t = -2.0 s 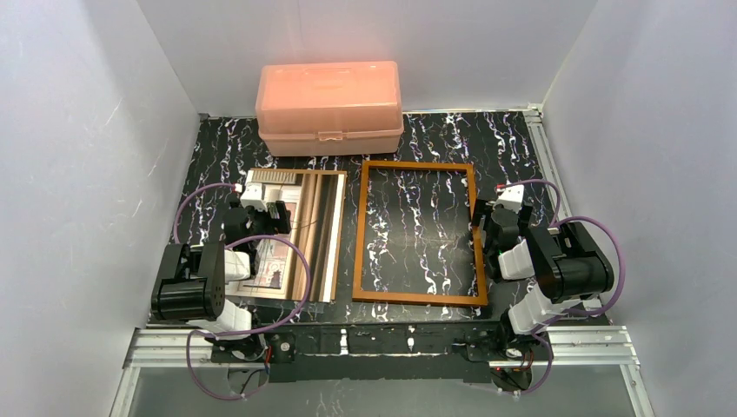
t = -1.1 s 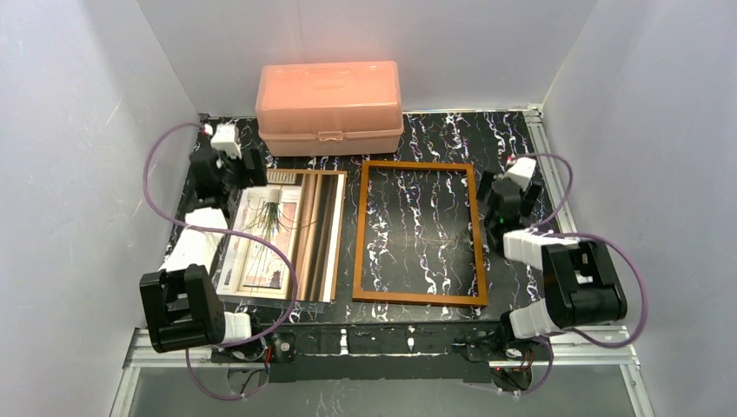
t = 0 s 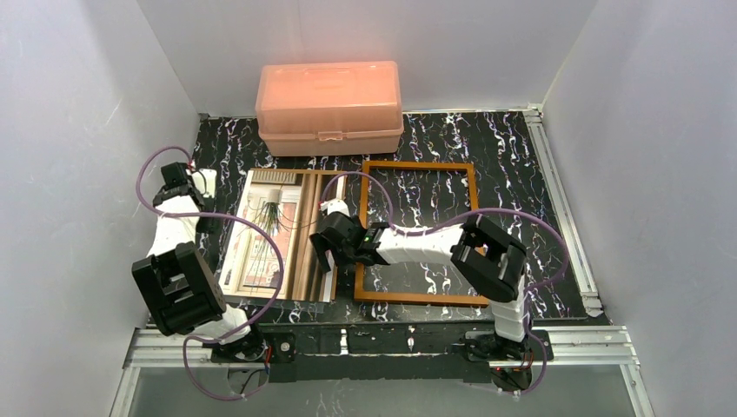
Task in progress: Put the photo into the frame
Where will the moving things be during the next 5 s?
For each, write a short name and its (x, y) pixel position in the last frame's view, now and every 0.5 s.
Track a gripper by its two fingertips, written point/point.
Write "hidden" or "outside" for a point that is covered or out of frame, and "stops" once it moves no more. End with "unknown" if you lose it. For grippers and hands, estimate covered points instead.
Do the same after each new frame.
robot's left gripper: (192, 232)/(216, 232) (207, 249)/(223, 249) (222, 247)/(228, 248) (237, 244)/(237, 244) (218, 238)/(218, 238) (219, 278)/(228, 279) (214, 291)/(235, 292) (215, 290)/(236, 288) (219, 288)/(239, 285) (226, 282)/(243, 278) (230, 275)/(244, 271)
robot's right gripper: (323, 262)/(351, 250) (315, 263)/(343, 252) (315, 256)/(343, 248) (313, 255)/(341, 248) (322, 256)/(350, 249) (325, 265)/(353, 256) (331, 279)/(353, 267) (321, 272)/(328, 267) (322, 286)/(325, 284) (327, 291)/(328, 291) (327, 292)/(327, 291)

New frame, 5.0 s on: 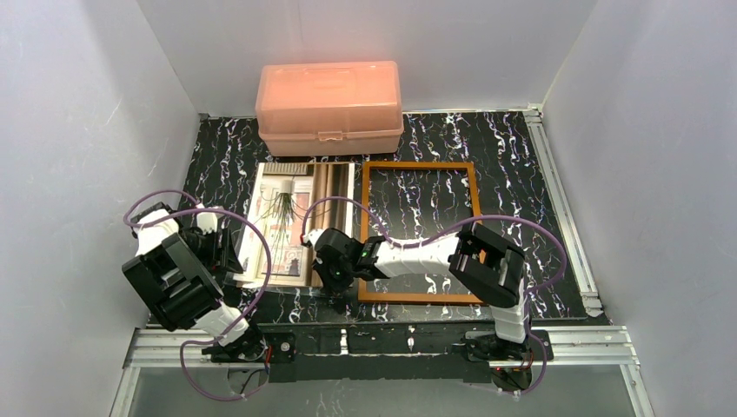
plant photo print: (297, 223) (304, 221) (307, 217) stops
brown backing board: (296, 223) (302, 222) (306, 219) stops
clear plastic sheet: (294, 228) (299, 225) (303, 221) stops
robot's left gripper: (231, 275)/(244, 271) (238, 264)/(241, 263) (243, 258)/(243, 258) (243, 254)/(243, 254) (242, 251)/(242, 251) (240, 249)/(240, 249) (230, 238)/(236, 235) (232, 244)/(245, 239) (236, 253)/(254, 247) stops
robot's right gripper: (327, 291)/(327, 291) (320, 295)/(329, 287) (312, 297)/(324, 277) (303, 295)/(309, 277) (301, 289)/(307, 268) (305, 274)/(310, 260) (296, 262)/(297, 261) (309, 236)/(331, 217) (340, 245)/(367, 234) (353, 231)/(379, 224) (331, 217)/(357, 210)

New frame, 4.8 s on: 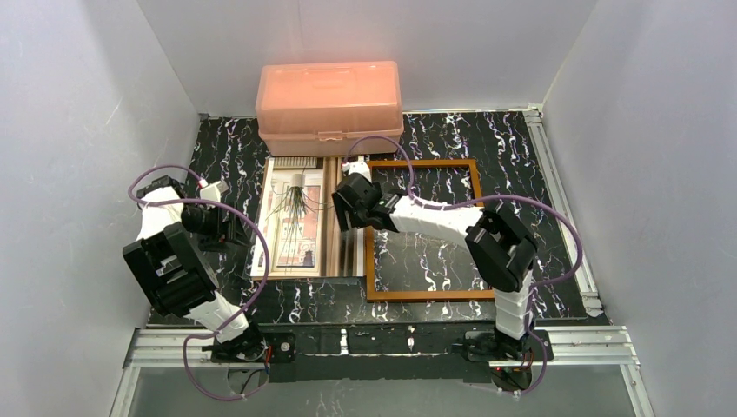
wooden picture frame: (428, 228) (437, 228) (444, 228) stops
robot's left gripper: (232, 250)/(251, 244) (230, 250)/(248, 244) (226, 243)/(245, 239) (221, 242)/(239, 239) (218, 240)/(236, 237) (227, 236)/(244, 234) (235, 235)/(251, 233) (237, 236)/(253, 234) (221, 234)/(236, 232) (222, 237)/(237, 235) (231, 233)/(245, 232)
robot's right gripper: (344, 221)/(370, 214) (339, 217)/(365, 211) (345, 212)/(372, 209) (329, 215)/(354, 215) (330, 222)/(354, 224) (332, 219)/(354, 225) (335, 222)/(354, 230) (335, 226)/(355, 233) stops

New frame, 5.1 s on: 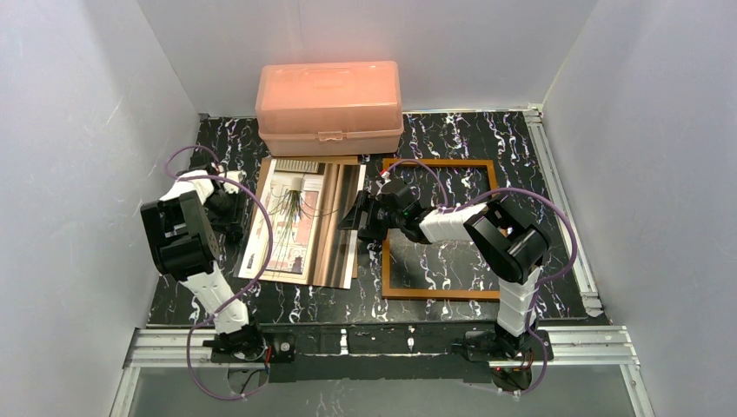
plant photo print: (304, 222) (305, 220) (302, 221) (304, 220) (304, 220) (304, 220) (304, 220) (294, 224) (292, 231) stops
robot's left gripper: (231, 233)/(246, 232) (234, 231)/(247, 231) (249, 234)/(261, 232) (249, 234)/(257, 232) (250, 231)/(256, 230) (236, 207)/(243, 205) (240, 207)/(247, 206) stops
robot's right gripper: (339, 226)/(358, 234) (338, 226)/(357, 234) (336, 228)/(354, 236) (338, 226)/(357, 233) (344, 204)/(368, 207) (346, 186)/(372, 189) (341, 184)/(368, 185) (327, 189)/(353, 192) (328, 192)/(351, 198) (340, 187)/(367, 189) (332, 186)/(357, 190)

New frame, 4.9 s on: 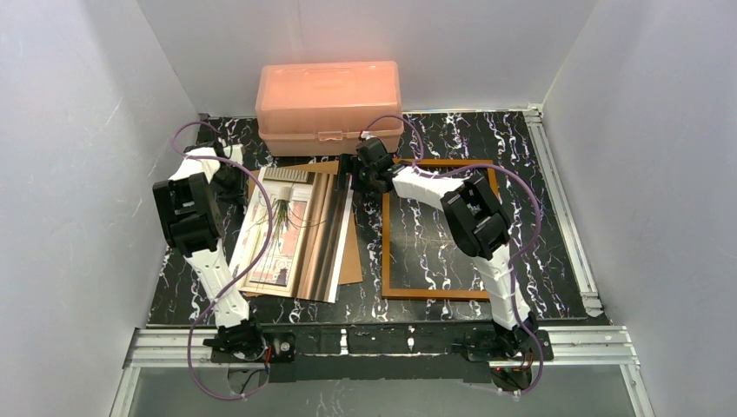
plant photo print: (293, 233) (291, 235) (289, 237) (285, 239) (281, 243) (281, 243) (290, 236) (290, 236) (284, 239) (286, 246) (290, 252)
clear plastic sheet: (293, 230) (292, 233) (290, 234) (288, 235) (286, 237) (287, 236) (296, 229) (299, 228) (299, 228) (313, 221) (342, 200)
robot's left gripper: (242, 204)/(248, 203) (243, 204)/(247, 203) (243, 204)/(247, 203) (243, 204)/(247, 203) (243, 204)/(247, 203) (246, 203)/(250, 203) (250, 205)/(254, 205) (250, 206)/(254, 206) (251, 206)/(254, 206) (252, 207)/(255, 206) (255, 205)/(264, 203)
robot's right gripper: (335, 187)/(361, 190) (332, 181)/(350, 191) (332, 182)/(349, 193) (319, 183)/(334, 191) (319, 195)/(333, 203) (313, 192)/(322, 200) (328, 177)/(336, 186) (334, 177)/(340, 184) (336, 177)/(339, 180) (352, 168)/(353, 170) (383, 141)/(384, 142)

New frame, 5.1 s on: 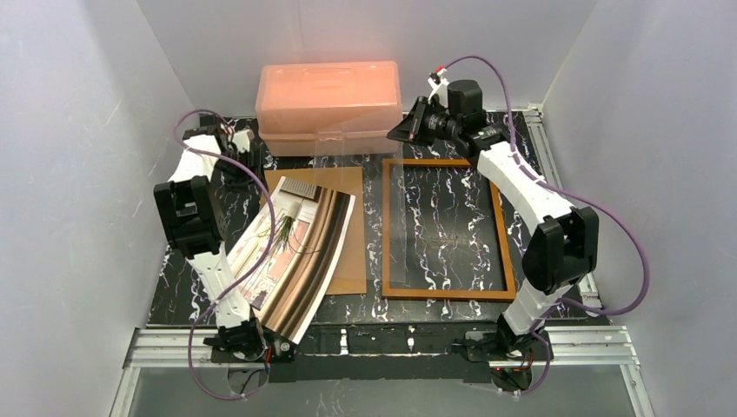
clear plastic sheet: (351, 194) (368, 150) (351, 147) (346, 146) (345, 142) (345, 140) (348, 140) (350, 146) (350, 150) (348, 151) (338, 141)
robot's left gripper: (253, 193)/(269, 189) (270, 160)/(293, 156) (290, 162)/(305, 158) (298, 161)/(305, 164) (292, 164)/(303, 171) (296, 160)/(300, 169) (299, 165)/(299, 168) (298, 167)/(298, 167) (298, 167)/(298, 167) (297, 161)/(297, 161) (290, 135)/(290, 135)
robot's right gripper: (388, 134)/(389, 134) (410, 85)/(411, 85) (404, 82)/(405, 82) (401, 80)/(401, 80) (402, 74)/(402, 74) (404, 69)/(404, 69) (409, 67)/(409, 67) (416, 77)/(417, 80) (409, 117)/(413, 125) (408, 148)/(411, 157) (400, 151)/(403, 162)

